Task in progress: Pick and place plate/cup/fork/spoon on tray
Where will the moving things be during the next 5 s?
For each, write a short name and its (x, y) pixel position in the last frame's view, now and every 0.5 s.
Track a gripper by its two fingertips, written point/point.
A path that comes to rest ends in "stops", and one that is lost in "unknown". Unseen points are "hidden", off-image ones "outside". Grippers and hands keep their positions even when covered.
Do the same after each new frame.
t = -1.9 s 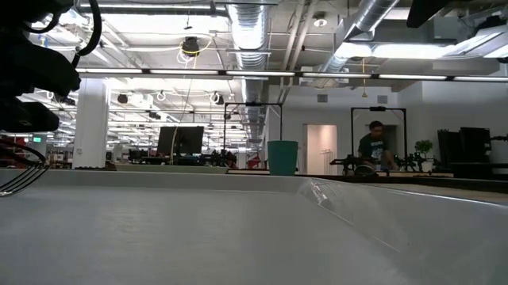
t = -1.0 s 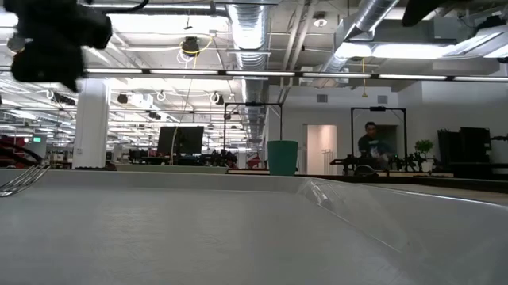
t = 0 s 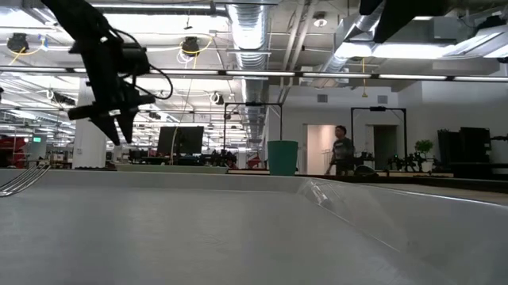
pale green plate: (171, 169) (171, 169) (171, 169) (171, 169) (171, 169) (174, 169) (175, 169) (180, 162) (181, 144) (176, 110) (171, 93)
robot's left gripper: (119, 145)/(129, 143) (129, 165)/(138, 163) (127, 143)/(136, 142) (122, 161)/(132, 161) (123, 162)/(133, 162) (121, 172)/(130, 172) (128, 172)/(128, 172) (133, 166)/(133, 166) (142, 137)/(142, 137) (142, 117)/(142, 117) (136, 104)/(136, 104)
robot's right gripper: (360, 12)/(375, 42) (360, 12)/(376, 42) (359, 14)/(375, 43) (358, 13)/(375, 43) (352, 14)/(370, 42) (351, 15)/(368, 43) stops

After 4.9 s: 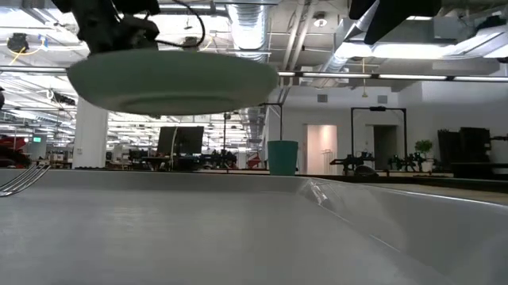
pale green plate: (172, 82) (164, 134) (156, 186) (157, 183) (160, 167) (163, 150) (168, 187) (171, 198) stops
robot's left gripper: (138, 107)/(138, 107) (130, 99)/(130, 99) (125, 150)/(125, 150) (89, 168)/(89, 168) (105, 165)/(105, 165) (97, 173)/(97, 173) (111, 171)/(111, 170) (112, 173)/(116, 167) (103, 177)/(115, 160) (150, 119)/(166, 94) (210, 92)/(224, 73)
robot's right gripper: (349, 16)/(365, 43) (346, 14)/(363, 41) (342, 13)/(359, 41) (342, 13)/(359, 40) (342, 13)/(359, 40) (339, 9)/(356, 38) (337, 8)/(355, 37) (337, 8)/(355, 37) (338, 8)/(355, 37) (337, 7)/(354, 37) (333, 9)/(352, 38)

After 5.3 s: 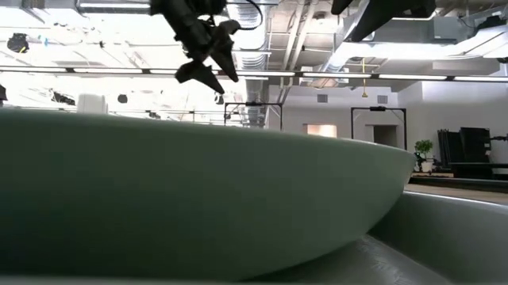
teal cup: hidden hidden hidden hidden hidden hidden hidden (235, 87) (192, 52) (150, 17) (137, 48)
robot's left gripper: (224, 92)/(236, 82) (250, 110)/(261, 104) (258, 140)/(270, 136) (261, 151)/(271, 148) (263, 154)/(268, 153) (264, 153)/(264, 153) (251, 135)/(251, 135) (223, 77)/(223, 77) (171, 24)/(171, 24) outside (119, 70)/(119, 70)
robot's right gripper: (330, 12)/(352, 41) (330, 3)/(359, 34) (331, 1)/(362, 32) (332, 2)/(362, 32) (333, 3)/(363, 33) (335, 4)/(364, 34) (337, 4)/(364, 34) (340, 1)/(366, 32) stops

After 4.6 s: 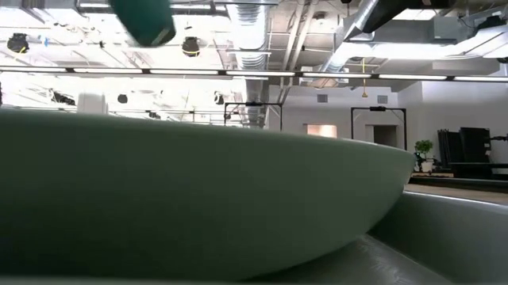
teal cup: (141, 9) (136, 57) (131, 105) (135, 127) (146, 131) (153, 130) (150, 134) (154, 136) (160, 137) stops
robot's left gripper: outside (126, 81)/(126, 81) (131, 118)/(131, 118) (124, 125)/(124, 125) (144, 125)/(144, 125) (150, 125)/(150, 125) (145, 134)/(145, 134) (154, 132)/(154, 132) (157, 134)/(157, 133) (150, 134)/(150, 130) (169, 115)/(171, 109)

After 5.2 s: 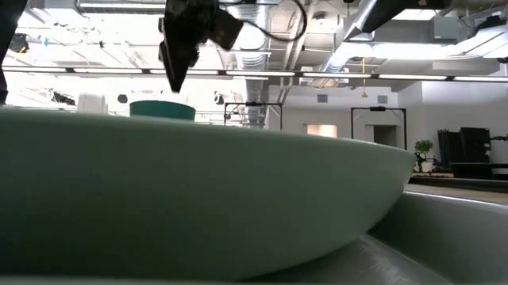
robot's left gripper: (175, 93)/(177, 85) (200, 16)/(205, 1) outside outside outside (124, 15)/outside (108, 18)/outside (122, 38)/(113, 15) (123, 62)/(117, 44) (126, 75)/(117, 56) (131, 73)/(123, 56)
robot's right gripper: outside/(364, 31) outside outside outside outside outside outside/(424, 5) outside (419, 10)/(406, 36) (411, 20)/(400, 43) (399, 54)/(394, 74)

